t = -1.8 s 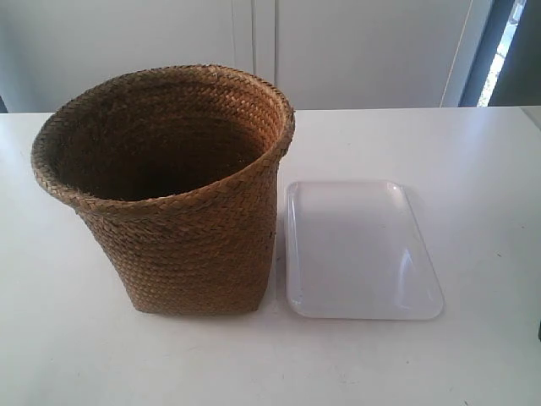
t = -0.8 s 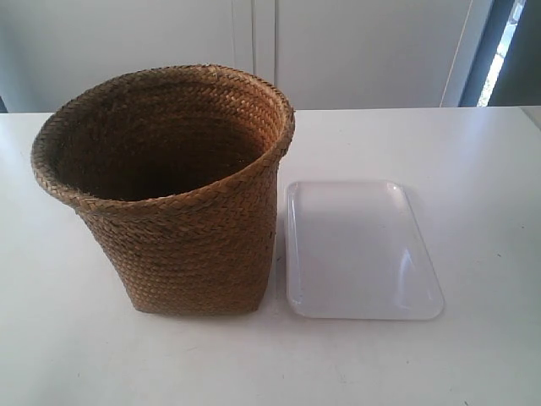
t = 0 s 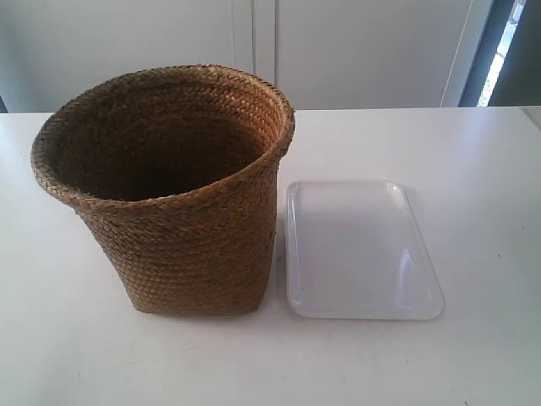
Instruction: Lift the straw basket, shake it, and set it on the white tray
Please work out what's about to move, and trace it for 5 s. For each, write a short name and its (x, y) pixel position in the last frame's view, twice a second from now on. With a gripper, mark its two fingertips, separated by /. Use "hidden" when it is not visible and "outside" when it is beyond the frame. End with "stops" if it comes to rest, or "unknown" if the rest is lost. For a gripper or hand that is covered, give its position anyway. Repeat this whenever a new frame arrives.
woven straw basket: (169, 186) (169, 186) (169, 186) (169, 186) (169, 186) (169, 186) (169, 186) (169, 186) (169, 186) (169, 186) (184, 165)
robot's left gripper: outside outside outside (5, 70)/(9, 69) (0, 86)/(4, 85) outside/(46, 86) (44, 157)/(102, 142) (50, 160)/(107, 143) (51, 158)/(108, 142) (57, 158)/(113, 142) (94, 167)/(119, 157)
robot's right gripper: (447, 36)/outside outside outside (364, 17)/(365, 18) (329, 50)/(330, 50) (277, 78)/(340, 72) (270, 139)/(330, 136) (278, 112)/(342, 110) (261, 103)/(327, 109) (246, 138)/(305, 144) (259, 156)/(285, 159)

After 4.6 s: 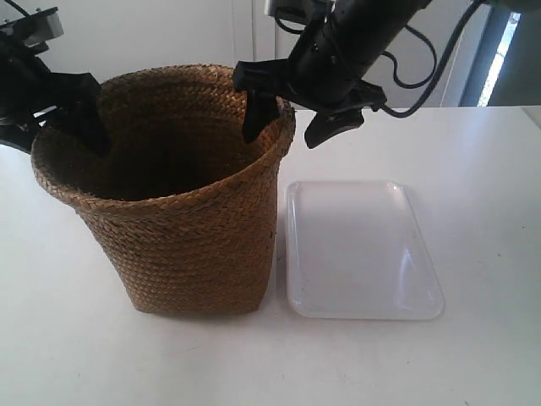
woven straw basket: (169, 186) (188, 159) (207, 133) (227, 106) (225, 170) (212, 193) (182, 190) (176, 179) (199, 163) (254, 114) (239, 131)
pile of red cylinders: hidden hidden hidden (251, 174) (247, 229) (235, 242) (225, 227) (216, 219) (213, 215) (279, 140) (264, 167)
robot's left gripper: (61, 165)/(117, 148) (105, 161)/(118, 156) (113, 70)/(126, 66) (104, 86)/(119, 83) (79, 161)/(95, 157) (95, 146)/(109, 142) (95, 126)/(110, 124) (83, 144)/(98, 145) (69, 114)/(85, 115) (42, 32)/(57, 31) (125, 124)/(141, 127)
robot's right gripper: (245, 141)/(303, 147) (259, 155)/(281, 158) (276, 73)/(300, 74) (348, 73)/(375, 74) (394, 173)/(420, 173) (325, 179)/(349, 180) (295, 169)/(319, 167) (249, 174)/(273, 167) (342, 159)/(365, 156) (420, 31)/(447, 34) (348, 161)/(372, 156)

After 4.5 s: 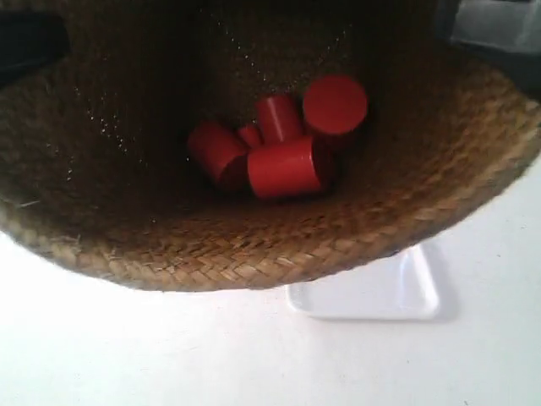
woven straw basket: (254, 114) (239, 131) (224, 148) (210, 165) (205, 172) (213, 156) (219, 144) (212, 159) (204, 173) (220, 137) (202, 169)
pile of red cylinders: (279, 140) (264, 167) (250, 194) (235, 222) (232, 222) (233, 173) (237, 146) (237, 183) (237, 221) (227, 101) (224, 195)
robot's left gripper: (42, 32)/(57, 31) (125, 124)/(141, 127) (118, 106)/(134, 109) (108, 92)/(124, 95) (124, 135)/(139, 139) (107, 102)/(122, 105) (109, 110)/(125, 114) outside (102, 97)/(118, 97) outside (99, 105)/(114, 106)
robot's right gripper: (420, 31)/(447, 34) (348, 161)/(372, 156) (319, 167)/(343, 161) (317, 134)/(342, 130) (308, 182)/(328, 176) (312, 146)/(324, 144) (304, 169)/(315, 166) (282, 6)/(297, 6) (304, 137)/(316, 134) outside (297, 141)/(309, 137)

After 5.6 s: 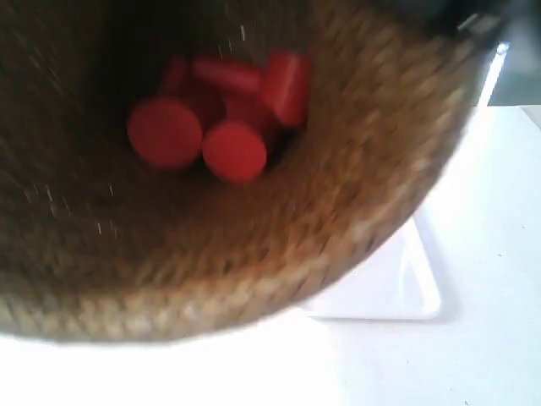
woven straw basket: (207, 148) (200, 173) (284, 165) (309, 169) (335, 173) (360, 178) (366, 178) (368, 176) (367, 173) stops
pile of red cylinders: (221, 117) (230, 226) (289, 246) (308, 248) (327, 249) (347, 250) hidden hidden hidden hidden hidden
robot's left gripper: outside (97, 83)/(112, 84) (199, 93)/(214, 90) (252, 129)/(269, 126) (251, 142)/(268, 137) (260, 160)/(275, 156) (269, 133)/(285, 131) (279, 136)/(295, 133) (278, 140)/(293, 137) (253, 142)/(312, 128) (237, 118)/(299, 107)
robot's right gripper: outside (307, 129)/(320, 125) (383, 123)/(396, 121) (465, 154)/(477, 150) (448, 153)/(458, 151) (435, 155)/(444, 154) (448, 155)/(457, 154) (456, 134)/(464, 133) (437, 146)/(445, 146) (404, 133)/(458, 133) (429, 89)/(490, 86)

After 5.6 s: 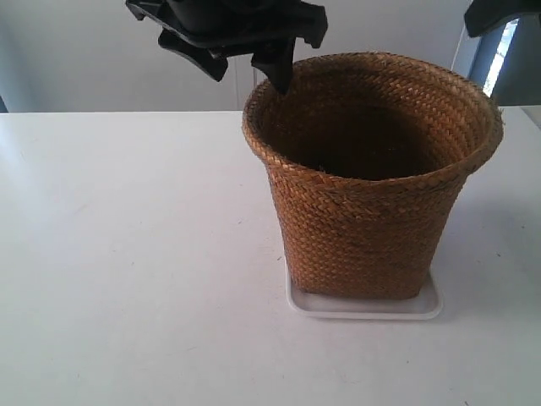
robot's left gripper: (231, 71)/(303, 74) (259, 58)/(335, 79) (315, 45)/(320, 47) (294, 38)/(299, 40) (269, 118)/(274, 120) (227, 201)/(232, 202) (198, 170)/(202, 171) (40, 163)/(44, 163) outside outside outside
robot's right gripper: (475, 21)/outside (521, 63)/outside outside outside outside stops

